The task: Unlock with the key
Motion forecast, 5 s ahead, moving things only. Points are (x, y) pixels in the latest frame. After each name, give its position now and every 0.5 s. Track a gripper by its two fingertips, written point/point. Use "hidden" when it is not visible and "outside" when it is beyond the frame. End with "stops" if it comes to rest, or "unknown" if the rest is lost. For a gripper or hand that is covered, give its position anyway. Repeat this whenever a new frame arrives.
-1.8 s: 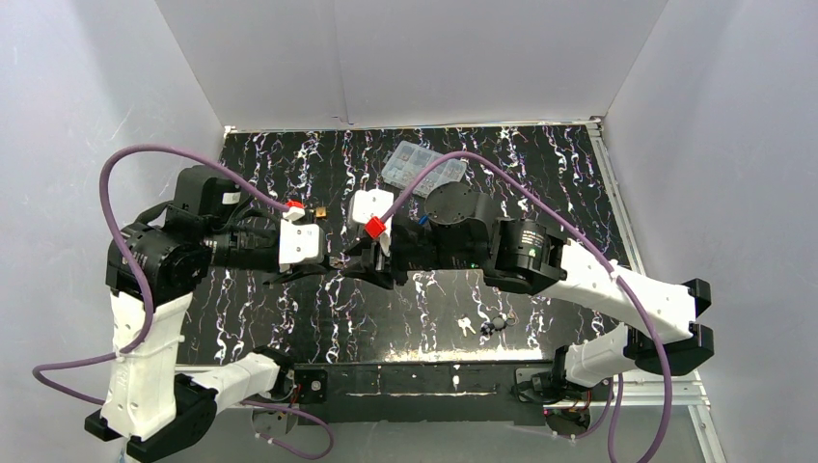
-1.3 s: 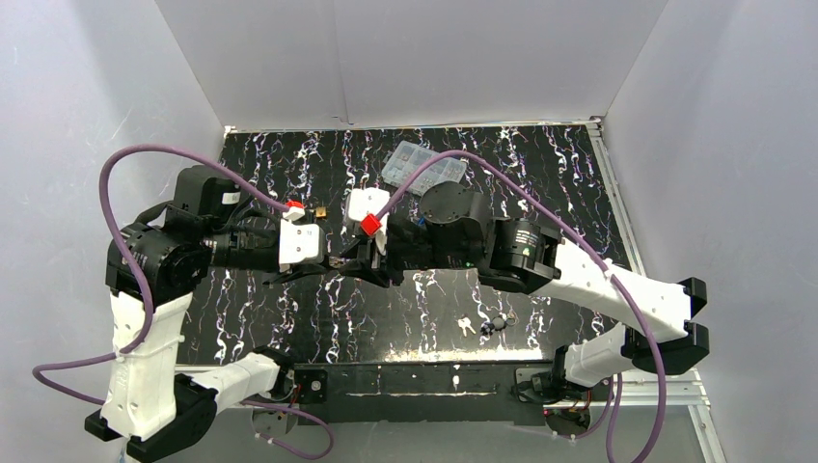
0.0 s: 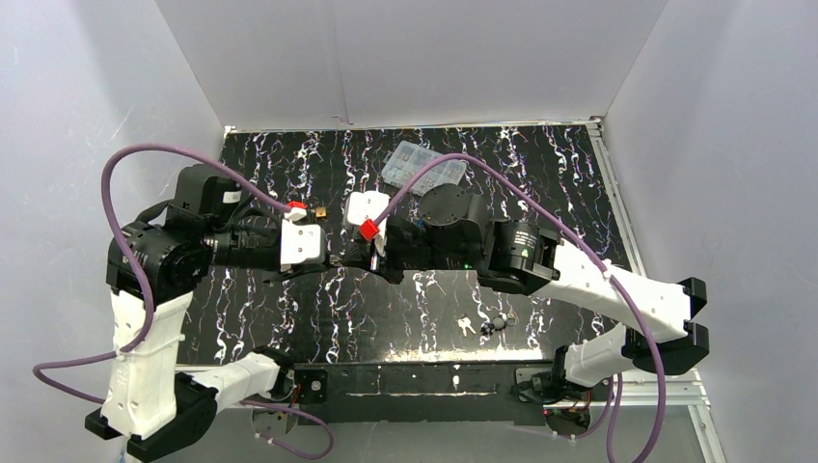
small silver key: (336, 261) (340, 259) (347, 257) (361, 260) (373, 253) (379, 250) (378, 250) (370, 247) (361, 244) (356, 242) (359, 251)
black cable padlock: (299, 272) (302, 270) (303, 270) (300, 275) hidden (330, 329) (332, 339) stops
left gripper: (331, 261)/(331, 269) (336, 259)/(336, 267) (337, 258)/(337, 265) (331, 263)/(331, 271) (329, 298)/(329, 306) (345, 319)/(344, 328) (352, 330)/(346, 346) (356, 300)/(353, 316) (361, 252)/(363, 265) (360, 246)/(367, 268) (363, 254)/(366, 266)
right gripper: (340, 258)/(340, 265) (344, 257)/(344, 263) (350, 256)/(350, 261) (364, 259)/(364, 264) (376, 252)/(377, 256) (383, 250)/(384, 254) (382, 250)/(383, 254) (374, 246)/(375, 250) (364, 241)/(365, 245) stops

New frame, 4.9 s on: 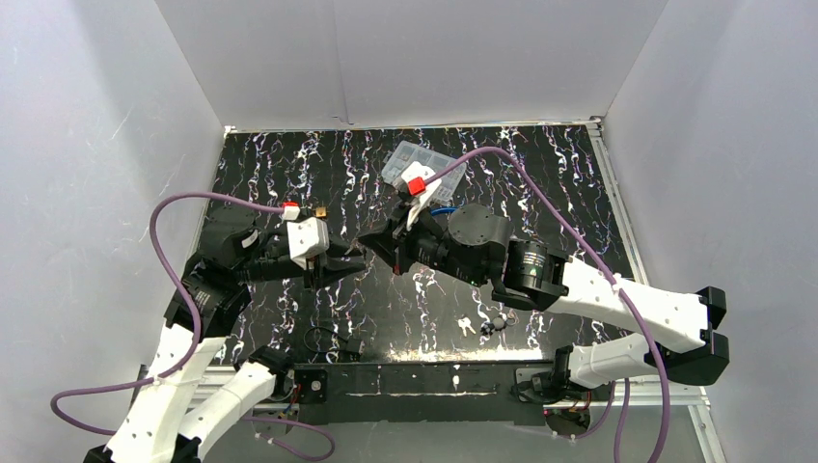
small silver key: (355, 244) (387, 304) (401, 333) hidden hidden hidden hidden hidden (387, 303) (379, 286) (372, 274)
left gripper: (363, 253)/(367, 266) (360, 258)/(361, 265) (356, 275)/(355, 279) (348, 286)/(347, 291) (344, 288)/(343, 293) (345, 287)/(343, 292) (345, 285)/(343, 291) (344, 286)/(343, 291) (347, 294)/(345, 299) (348, 273)/(343, 289) (349, 255)/(342, 276)
right gripper: (358, 237)/(359, 242) (369, 243)/(370, 248) (390, 294)/(398, 304) (395, 339)/(409, 348) (392, 351)/(406, 356) (391, 354)/(404, 357) (392, 354)/(402, 357) (392, 346)/(399, 349) (391, 317)/(395, 321) (384, 287)/(386, 292) (376, 276)/(378, 280)

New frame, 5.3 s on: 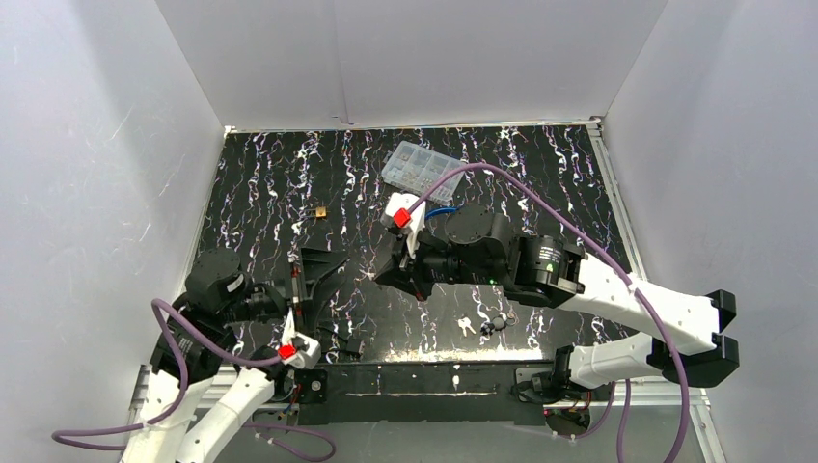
small silver key: (371, 276) (359, 276) (354, 277) (352, 274) (350, 269) (351, 265) (352, 265) (353, 264) (351, 258) stops
left gripper: (349, 255)/(343, 274) (353, 262)/(347, 275) (353, 266)/(349, 273) (350, 263)/(348, 269) (349, 257)/(346, 264) (349, 252)/(345, 261) (350, 252)/(347, 261) (351, 251)/(348, 260) (349, 245)/(345, 255) stops
right gripper: (374, 278)/(376, 281) (363, 278)/(365, 282) (358, 279)/(358, 284) (356, 272)/(354, 286) (370, 246)/(363, 266) (381, 226)/(377, 241) (363, 248)/(363, 258) (351, 250)/(354, 257) (352, 256)/(352, 265) (353, 257)/(352, 267) (352, 251)/(353, 258)

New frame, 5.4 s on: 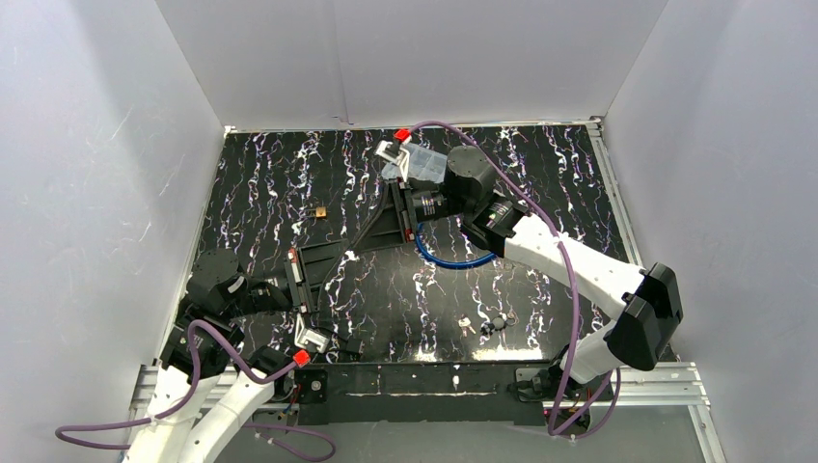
small silver key: (350, 255) (351, 255) (353, 256) (355, 258) (370, 268) (368, 284) (360, 293) (354, 291) (351, 288) stops
left gripper: (348, 242)/(345, 252) (347, 238)/(343, 251) (346, 234)/(342, 249) (345, 231)/(339, 249) (334, 238)/(329, 268) (349, 254)/(341, 291) (355, 266)/(348, 307) (355, 277)/(348, 313) (354, 281)/(348, 308) (353, 281)/(349, 298) (351, 281)/(349, 289)
right gripper: (351, 247)/(354, 252) (353, 249)/(355, 253) (354, 250)/(356, 255) (356, 252)/(357, 256) (370, 261)/(372, 265) (372, 282)/(374, 287) (365, 291)/(367, 296) (358, 290)/(359, 295) (354, 287)/(356, 292) (352, 284)/(354, 289) (350, 281)/(353, 287)

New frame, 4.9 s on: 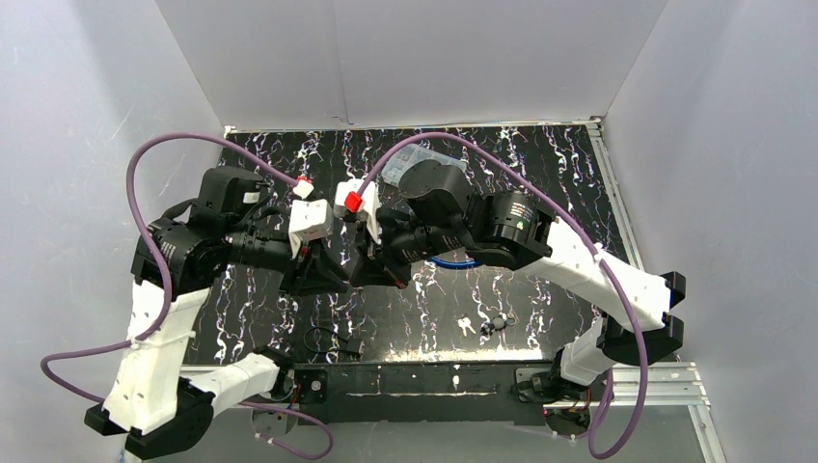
small silver key: (350, 285) (349, 284) (349, 282) (352, 276) (352, 271) (352, 266) (351, 266) (362, 272) (396, 290) (414, 299) (412, 297)
left gripper: (351, 281)/(349, 289) (348, 282)/(346, 288) (345, 281)/(344, 286) (346, 276)/(344, 281) (348, 270)/(346, 275) (349, 265)/(348, 270) (351, 261)/(350, 269) (350, 268)/(350, 282) (345, 314)/(341, 329) (346, 339)/(339, 355) (351, 341)/(345, 355)
right gripper: (350, 281)/(353, 287) (351, 277)/(351, 289) (359, 260)/(354, 283) (370, 234)/(364, 264) (360, 250)/(357, 275) (353, 261)/(353, 277) (353, 264)/(354, 270) (366, 270)/(366, 275) (399, 290)/(400, 295) (417, 300)/(419, 305) (415, 298)/(418, 304)

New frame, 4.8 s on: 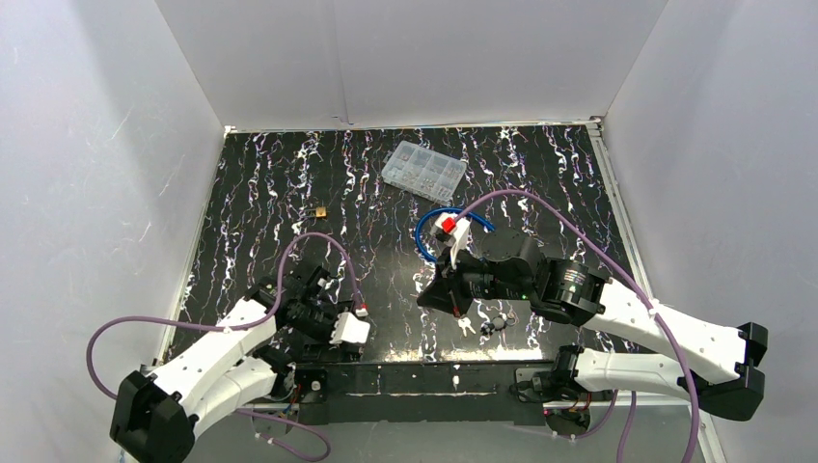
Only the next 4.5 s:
small silver key: (413, 298) (412, 296) (416, 286) (417, 282) (398, 273) (375, 264) (353, 255) (341, 247) (333, 240) (326, 235)
black cable padlock: (334, 343) hidden hidden hidden hidden hidden (281, 216) (280, 215) stops
left gripper: (350, 340)/(344, 356) (354, 343)/(349, 354) (354, 344)/(350, 353) (357, 315)/(353, 324) (349, 287)/(345, 296) (338, 261)/(335, 270) (327, 234)/(324, 243) (322, 223)/(320, 233) (319, 219)/(318, 229) (318, 217)/(317, 227)
right gripper: (415, 299)/(418, 304) (415, 297)/(417, 302) (420, 289)/(421, 294) (421, 285)/(422, 290) (402, 275)/(403, 280) (379, 265)/(381, 270) (357, 255)/(358, 260) (345, 248)/(346, 253) (337, 242)/(338, 247) (330, 237)/(331, 242)

